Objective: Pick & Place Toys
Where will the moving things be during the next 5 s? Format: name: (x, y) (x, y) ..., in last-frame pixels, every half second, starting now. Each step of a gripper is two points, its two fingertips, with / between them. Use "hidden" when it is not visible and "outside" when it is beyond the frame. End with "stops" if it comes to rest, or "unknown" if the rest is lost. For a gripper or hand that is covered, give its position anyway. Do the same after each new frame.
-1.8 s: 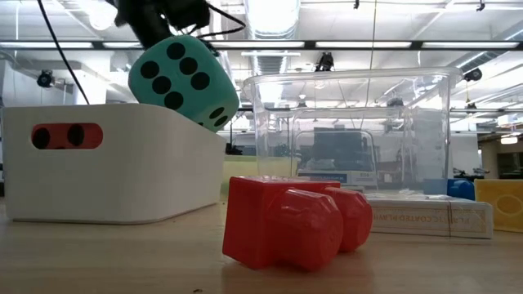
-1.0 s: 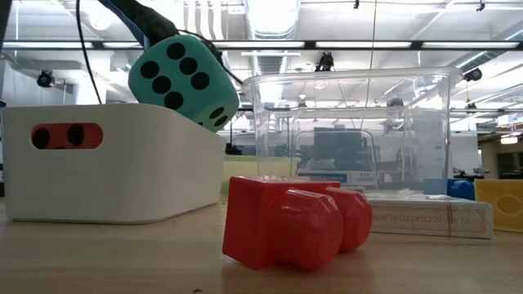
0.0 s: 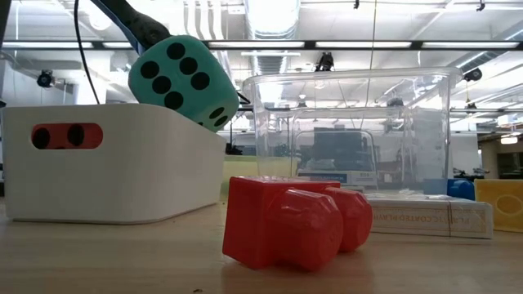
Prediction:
clear plastic bin: (351, 136) (351, 136) (351, 136) (351, 136) (351, 136) (351, 136) (340, 137) (331, 138) stops
robot's left gripper: (177, 175)/(185, 176) (177, 174)/(189, 176) (172, 148)/(186, 145) (176, 91)/(184, 70) (167, 54)/(172, 23) (166, 52)/(171, 21) (167, 67)/(173, 38) (170, 64)/(173, 35) (170, 65)/(171, 38) stops
robot's right gripper: outside outside outside outside outside/(460, 2) (482, 85)/(485, 89) (427, 114)/(431, 117) (414, 122)/(418, 123) (447, 140)/(455, 143) (439, 170)/(467, 171) (436, 198)/(470, 194)

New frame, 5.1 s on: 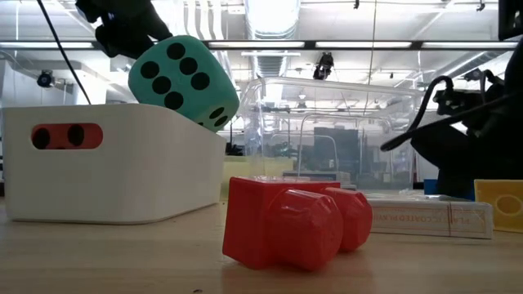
blue toy block: (449, 191) (452, 191) (456, 116) (436, 36) hidden hidden hidden hidden hidden hidden (209, 33)
robot's left gripper: (169, 67)/(169, 41) (167, 68)/(168, 43) (167, 68)/(167, 43) (160, 49)/(153, 22) outside outside outside outside outside outside (230, 3)/outside
robot's right gripper: (438, 200)/(471, 196) (450, 203)/(465, 202) (464, 152)/(475, 154) (437, 45)/(441, 57) outside outside outside outside outside outside outside

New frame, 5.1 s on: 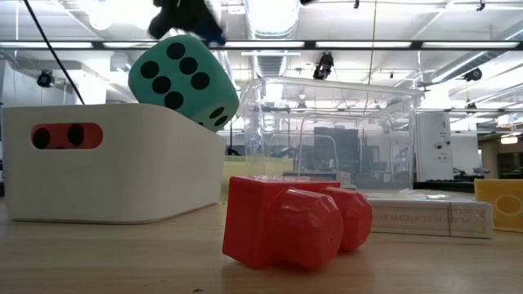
robot's left gripper: (216, 34)/(222, 27) (189, 122)/(195, 119) (188, 143)/(193, 140) (187, 161)/(191, 160) (194, 169)/(198, 168) (187, 172)/(192, 171) (185, 173)/(192, 171) (182, 173)/(195, 170) (180, 163)/(193, 160) (170, 139)/(181, 133) (164, 93)/(171, 75)
robot's right gripper: outside outside/(337, 16) (325, 7)/(341, 27) (328, 15)/(343, 34) (332, 25)/(346, 41) (332, 26)/(346, 41) (332, 26)/(346, 41) (332, 26)/(346, 41) (332, 26)/(346, 41) (374, 50)/(369, 63) (429, 104)/(398, 112)

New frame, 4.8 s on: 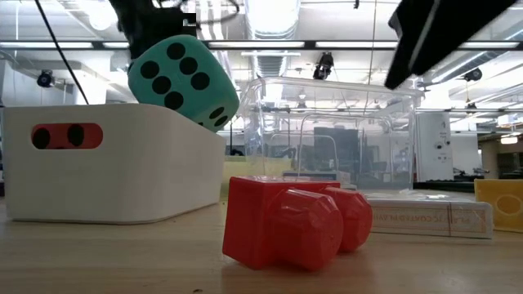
white and red playing card box: (422, 215) (422, 215) (421, 214) (417, 214) (417, 214) (423, 80) (365, 30) (335, 34) (325, 69) (323, 87) (320, 106)
robot's left gripper: (170, 108)/(179, 94) (154, 80)/(154, 56) (140, 71)/(133, 41) (139, 71)/(132, 40) (135, 66)/(128, 33) (115, 29)/outside (109, 27)/outside (110, 28)/outside (109, 30)/outside stops
robot's right gripper: (416, 75)/(391, 88) (427, 180)/(397, 166) (421, 201)/(398, 184) (421, 240)/(400, 218) (421, 241)/(404, 222) (456, 79)/(424, 112) outside/(367, 12) (341, 46)/(339, 65) (335, 76)/(327, 87) (323, 101)/(313, 112) (315, 110)/(326, 122)

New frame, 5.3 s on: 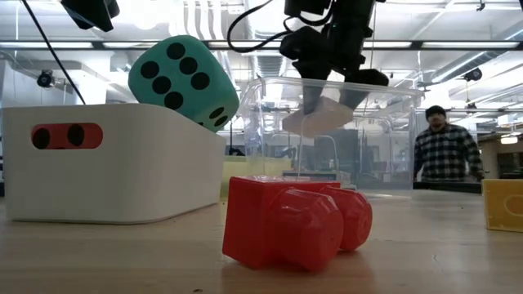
white and red playing card box: (318, 117) (320, 140) (319, 154) (319, 160) stops
robot's left gripper: (110, 30)/outside (110, 30)/outside (110, 30)/outside (110, 30)/outside (110, 30)/outside (110, 30)/outside (110, 30)/outside (139, 29)/outside (150, 19)/outside stops
robot's right gripper: (308, 113)/(335, 123) (310, 135)/(341, 142) (305, 158)/(338, 163) (305, 159)/(339, 165) (303, 152)/(340, 160) (308, 109)/(341, 123) (364, 25)/(379, 63) (494, 50)/(469, 88) outside/(507, 174) outside/(494, 196) (521, 251)/(491, 210)

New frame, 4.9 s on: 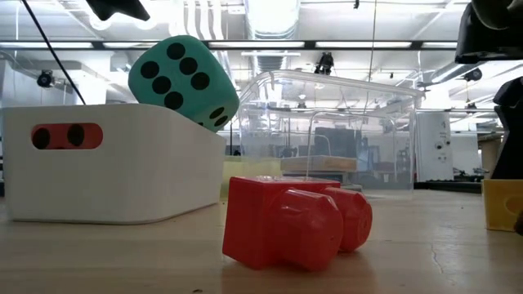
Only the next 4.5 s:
yellow toy block: (513, 205) (513, 206) (507, 172) (471, 84) hidden hidden hidden hidden hidden hidden
robot's left gripper: (150, 18)/outside (150, 18)/outside (150, 18)/outside outside outside outside outside outside outside outside
robot's right gripper: (521, 251)/(491, 208) (521, 248)/(504, 226) (518, 219)/(511, 213) (422, 21)/(419, 30) outside outside outside outside outside outside

